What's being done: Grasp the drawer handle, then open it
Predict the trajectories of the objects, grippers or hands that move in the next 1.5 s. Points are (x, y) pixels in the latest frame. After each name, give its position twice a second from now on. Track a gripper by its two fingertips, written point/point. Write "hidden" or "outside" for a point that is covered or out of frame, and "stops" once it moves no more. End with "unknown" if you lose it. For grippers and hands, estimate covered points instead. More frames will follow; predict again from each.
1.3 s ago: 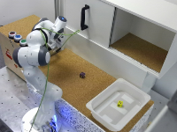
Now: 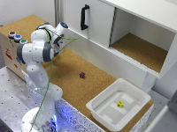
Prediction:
gripper: (54, 53)/(49, 46) (52, 51)/(48, 47) (52, 50)/(50, 48) (55, 52)/(54, 51)

